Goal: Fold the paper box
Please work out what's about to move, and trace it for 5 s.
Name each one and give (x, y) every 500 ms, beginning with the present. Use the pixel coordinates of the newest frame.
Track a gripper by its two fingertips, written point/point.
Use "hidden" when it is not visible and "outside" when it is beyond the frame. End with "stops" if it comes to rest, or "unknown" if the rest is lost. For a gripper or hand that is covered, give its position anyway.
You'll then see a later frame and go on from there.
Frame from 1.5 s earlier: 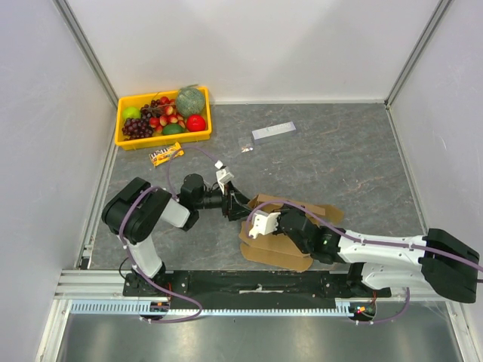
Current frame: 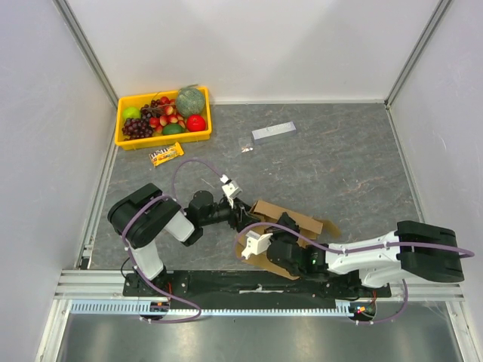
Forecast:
robot's left gripper: (253, 209)/(260, 220) (252, 204)/(262, 215) (257, 207)/(263, 212) (260, 207)/(260, 207) (256, 204)/(261, 207) (255, 204)/(262, 208) (256, 203)/(262, 207) (251, 207)/(260, 213) (248, 210)/(257, 215) stops
robot's right gripper: (282, 214)/(282, 214) (278, 222)/(279, 220) (278, 226)/(278, 221) (276, 229)/(278, 220) (269, 231)/(275, 215) (280, 208)/(280, 207) (278, 190)/(278, 190) (265, 203)/(265, 203) (266, 210)/(266, 210) (261, 213)/(261, 213) (268, 197)/(268, 197)

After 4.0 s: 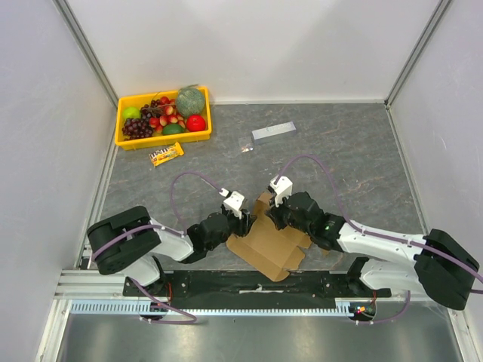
robot's left gripper: (248, 210)/(257, 216) (249, 211)/(257, 217) (248, 214)/(256, 219) (248, 215)/(255, 220) (246, 215)/(254, 220) (244, 213)/(252, 217) (239, 205)/(252, 211) (259, 176)/(272, 183) (269, 179)/(280, 187) (286, 175)/(294, 182) (286, 191)/(292, 196)
robot's right gripper: (266, 211)/(266, 211) (261, 210)/(261, 210) (268, 197)/(268, 197) (267, 198)/(267, 198) (264, 202)/(264, 202) (264, 200)/(268, 198) (292, 191)/(302, 188) (318, 214)/(335, 216) (326, 234)/(340, 237) (327, 236)/(334, 237) (323, 236)/(325, 236)

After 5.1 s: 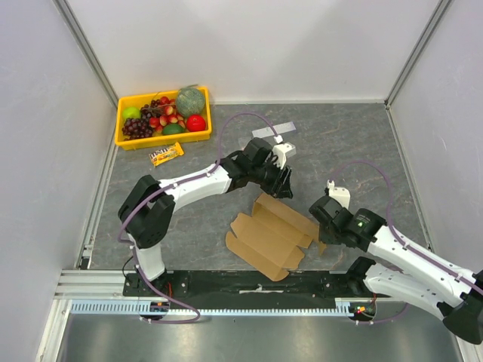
brown cardboard box: (275, 236) (266, 237) (262, 234) (263, 226) (261, 222) stops
robot's left gripper: (286, 191)/(292, 197) (283, 197)/(289, 202) (268, 192)/(274, 195) (254, 179)/(264, 185) (243, 186)/(255, 191) (241, 184)/(251, 189) (236, 196)/(240, 198) (232, 199)/(236, 200) (232, 199)/(236, 201) (235, 204)/(238, 206) (236, 204)/(238, 206)
robot's right gripper: (323, 236)/(324, 236) (317, 230)/(317, 230) (307, 210)/(307, 210) (299, 194)/(299, 194) (291, 185)/(297, 183) (294, 175)/(298, 174) (286, 178)/(286, 178) (283, 188)/(283, 188) (280, 194)/(280, 194) (277, 194)/(277, 194) (274, 194)/(274, 194)

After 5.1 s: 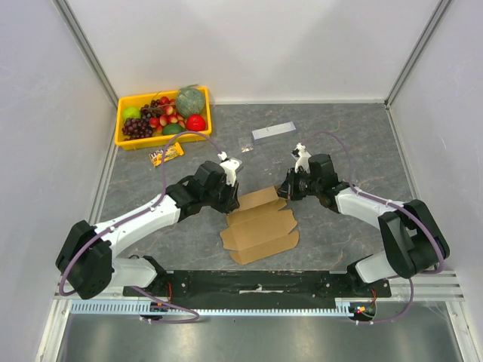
robot's right gripper: (274, 194)/(274, 194) (288, 196)/(288, 196) (291, 197)/(291, 197) (283, 197)/(283, 197) (275, 202)/(275, 202) (270, 204)/(270, 204) (288, 181)/(294, 179) (291, 215)/(291, 215) (287, 221)/(287, 221) (294, 217)/(294, 217) (294, 187)/(302, 185)

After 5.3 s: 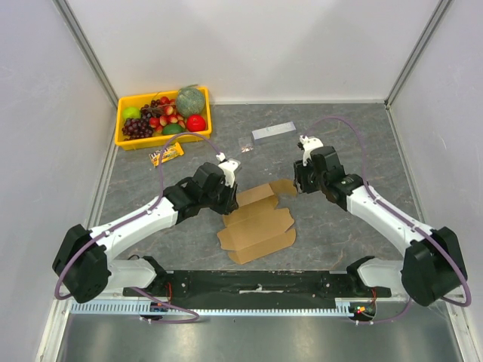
brown cardboard box: (257, 222) (257, 222) (257, 220) (258, 217) stops
robot's left gripper: (235, 205)/(237, 206) (236, 205)/(238, 206) (238, 206)/(240, 207) (277, 220)/(278, 221) (289, 216)/(289, 216) (289, 213)/(289, 213) (283, 213)/(283, 213) (285, 213)/(285, 213) (287, 213)/(287, 213) (290, 210)/(290, 210) (279, 185)/(279, 185)
robot's right gripper: (295, 183)/(304, 180) (290, 184)/(297, 180) (290, 185)/(291, 184) (291, 182)/(291, 182) (293, 183)/(293, 183) (294, 184)/(294, 184) (289, 188)/(289, 188) (289, 189)/(289, 189) (289, 191)/(289, 191) (294, 197)/(294, 197) (295, 196)/(295, 196)

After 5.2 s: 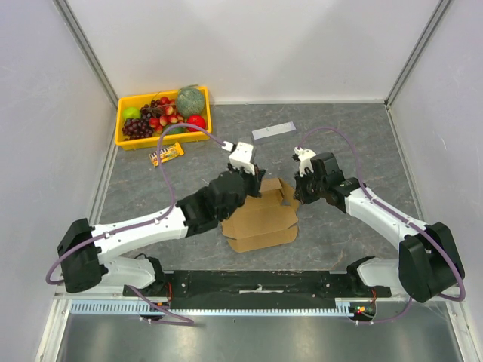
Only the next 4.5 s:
robot's left gripper: (265, 170)/(265, 170) (247, 183)/(247, 183) (238, 190)/(238, 190) (236, 193)/(236, 193) (235, 197)/(235, 197) stops
robot's right gripper: (294, 197)/(294, 197) (292, 198)/(292, 198) (289, 201)/(289, 201) (286, 203)/(287, 203) (280, 206)/(283, 205) (272, 209)/(280, 205) (273, 207)/(282, 201) (288, 183)/(302, 179) (292, 189)/(303, 186) (283, 202)/(295, 196)

